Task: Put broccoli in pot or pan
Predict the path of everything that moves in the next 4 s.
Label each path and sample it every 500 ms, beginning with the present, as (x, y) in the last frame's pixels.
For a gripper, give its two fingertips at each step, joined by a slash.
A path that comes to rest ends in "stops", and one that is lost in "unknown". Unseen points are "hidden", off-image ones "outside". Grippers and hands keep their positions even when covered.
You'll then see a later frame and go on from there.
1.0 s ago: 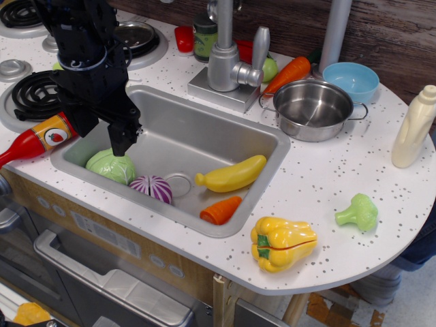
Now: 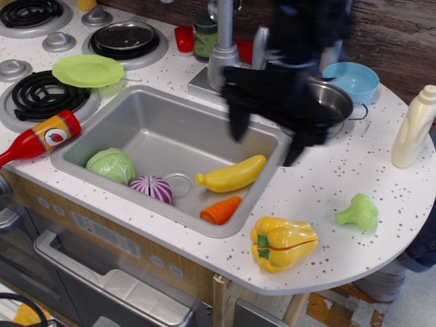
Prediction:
green toy broccoli: (358, 213) (358, 213) (358, 213) (358, 213) (358, 213) (347, 156) (337, 99) (315, 103) (293, 107)
black robot gripper: (237, 141)/(287, 166) (356, 200)/(411, 225) (377, 216)/(432, 239) (338, 208)/(386, 231) (330, 217)/(376, 236) (323, 165)/(360, 181) (315, 112)/(345, 125) (310, 105)/(342, 122) (305, 97)/(339, 119)

